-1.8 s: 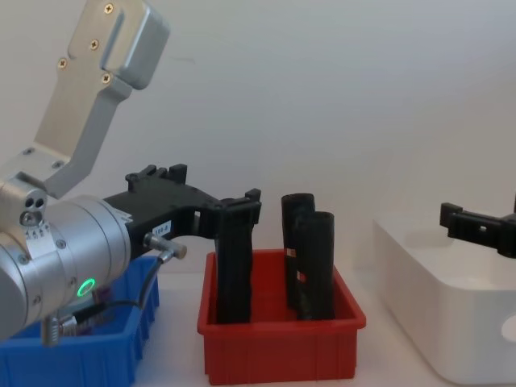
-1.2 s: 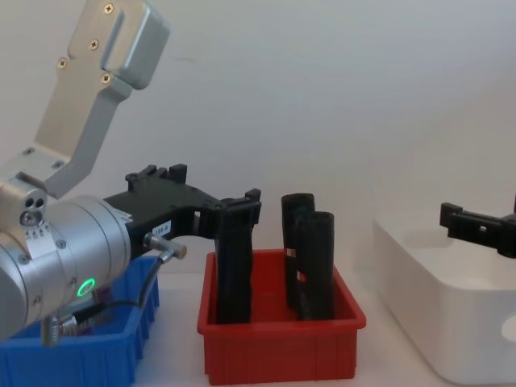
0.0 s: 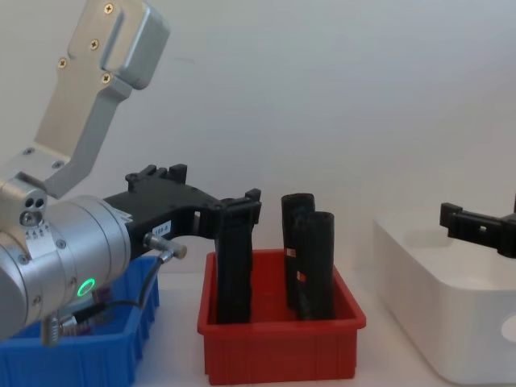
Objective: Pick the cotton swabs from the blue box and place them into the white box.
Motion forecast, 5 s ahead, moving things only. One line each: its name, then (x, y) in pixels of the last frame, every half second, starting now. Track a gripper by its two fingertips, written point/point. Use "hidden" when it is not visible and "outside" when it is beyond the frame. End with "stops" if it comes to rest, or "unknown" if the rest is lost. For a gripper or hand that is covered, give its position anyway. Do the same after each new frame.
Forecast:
clear jar of swabs with light blue lid: (71, 324) (71, 324) (71, 324) (71, 324) (71, 324) (71, 324) (71, 324) (72, 322) (70, 317) (91, 279) (112, 241)
left gripper: (255, 206)/(180, 177) (249, 206)/(174, 177) (206, 206)/(135, 181) (156, 227)/(89, 211) (126, 252)/(61, 242) (108, 276)/(45, 269) (100, 295)/(41, 288) (95, 304)/(48, 298) (91, 299)/(50, 293) (113, 257)/(72, 251) (134, 214)/(94, 209)

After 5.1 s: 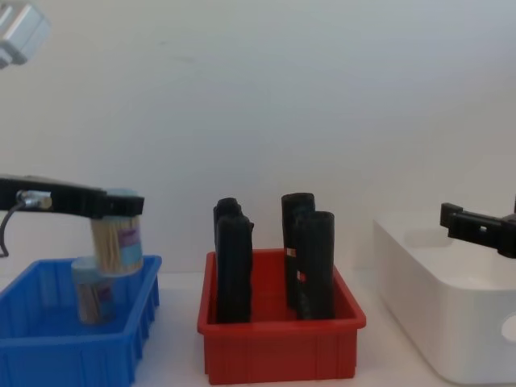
clear jar of swabs with light blue lid: (116, 233) (172, 199) (186, 193) (174, 198) (170, 199) stops
left gripper: (139, 206)/(98, 201) (193, 171)/(158, 165) (210, 164)/(173, 158) (198, 169)/(160, 164) (193, 171)/(156, 165) stops
right gripper: (446, 216)/(514, 204) (446, 216)/(514, 204) (446, 216)/(514, 204) (416, 214)/(489, 200) (353, 215)/(425, 196) (284, 226)/(354, 204) (231, 252)/(299, 226) (213, 254)/(287, 228) (207, 246)/(282, 218) (193, 242)/(269, 212) (180, 243)/(254, 208)

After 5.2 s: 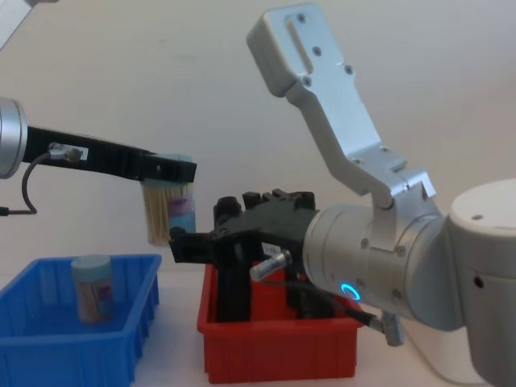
clear jar of swabs with light blue lid: (169, 200) (169, 200) (169, 200) (169, 200) (169, 200) (169, 200) (169, 199) (181, 195) (202, 191) (222, 186) (242, 181)
left gripper: (192, 173)/(155, 166) (192, 173)/(155, 166) (192, 173)/(155, 166) (192, 173)/(155, 166) (192, 173)/(155, 166) (192, 173)/(155, 166) (193, 172)/(156, 165) (204, 167)/(167, 160) (225, 162)/(187, 155) (245, 156)/(208, 148) (266, 149)/(227, 141)
right gripper: (176, 244)/(249, 206) (170, 257)/(238, 205) (174, 259)/(241, 206) (189, 247)/(259, 201) (215, 235)/(288, 197) (260, 228)/(335, 194) (294, 220)/(374, 189) (301, 219)/(384, 191) (294, 220)/(375, 192) (287, 220)/(366, 193) (276, 222)/(353, 194)

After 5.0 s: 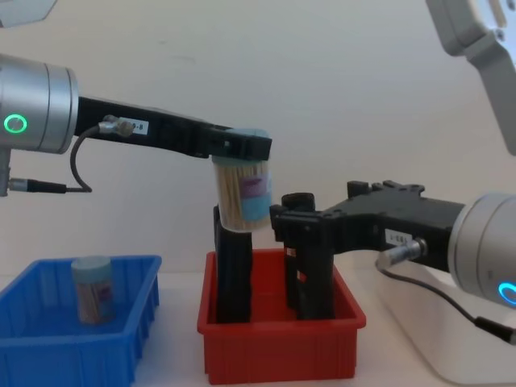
clear jar of swabs with light blue lid: (242, 181) (249, 179) (250, 179) (251, 178) (250, 178) (247, 177) (247, 176) (280, 180) (352, 185) (423, 189) (483, 196)
left gripper: (266, 149)/(227, 141) (273, 148)/(235, 138) (274, 147)/(236, 137) (275, 147)/(237, 137) (275, 146)/(236, 136) (276, 146)/(234, 135) (282, 148)/(230, 134) stops
right gripper: (276, 222)/(353, 194) (253, 223)/(329, 197) (236, 222)/(309, 199) (218, 221)/(290, 201) (213, 220)/(276, 203) (214, 217)/(266, 204) (213, 217)/(268, 203) (244, 220)/(300, 206) (318, 223)/(371, 211) (390, 223)/(442, 214) (450, 226)/(501, 218)

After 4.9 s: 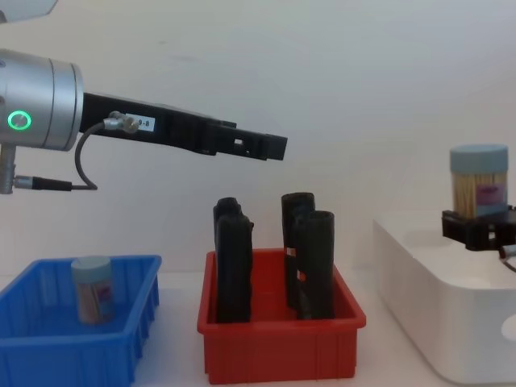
clear jar of swabs with light blue lid: (480, 193) (496, 207) hidden hidden hidden hidden hidden hidden hidden hidden hidden
left gripper: (282, 148)/(231, 134) (282, 148)/(231, 134) (282, 148)/(231, 134) (282, 148)/(231, 134) (280, 162)/(225, 144) (275, 181)/(215, 157) (268, 196)/(202, 168) (258, 204)/(185, 176) (255, 206)/(180, 177) stops
right gripper: (447, 223)/(498, 216) (465, 235)/(513, 227) (458, 240)/(514, 235) (465, 217)/(514, 213) (466, 214)/(514, 208) (458, 215)/(514, 207) (447, 216)/(514, 204) (446, 216)/(514, 204) (446, 216)/(514, 204) (444, 216)/(514, 203) (408, 212)/(476, 199)

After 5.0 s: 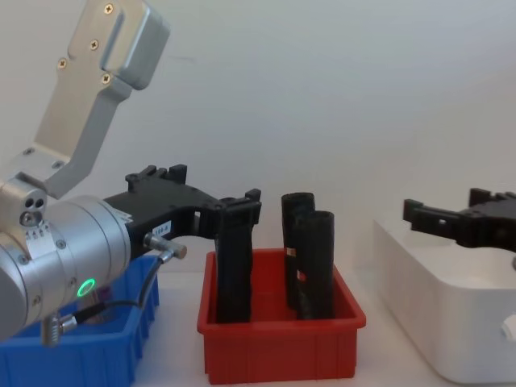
black roll of garbage bags: (315, 268) (315, 268) (315, 268) (315, 268) (311, 268) (306, 258) (326, 211) (380, 163) (441, 182) (452, 259) (495, 283)
right gripper: (408, 212)/(476, 199) (358, 214)/(416, 201) (325, 230)/(377, 215) (294, 242)/(342, 227) (276, 245)/(320, 232) (276, 230)/(314, 221) (300, 174)/(342, 169) (356, 118)/(398, 115) (412, 110)/(455, 106) (425, 119)/(481, 114) (427, 123)/(488, 119)

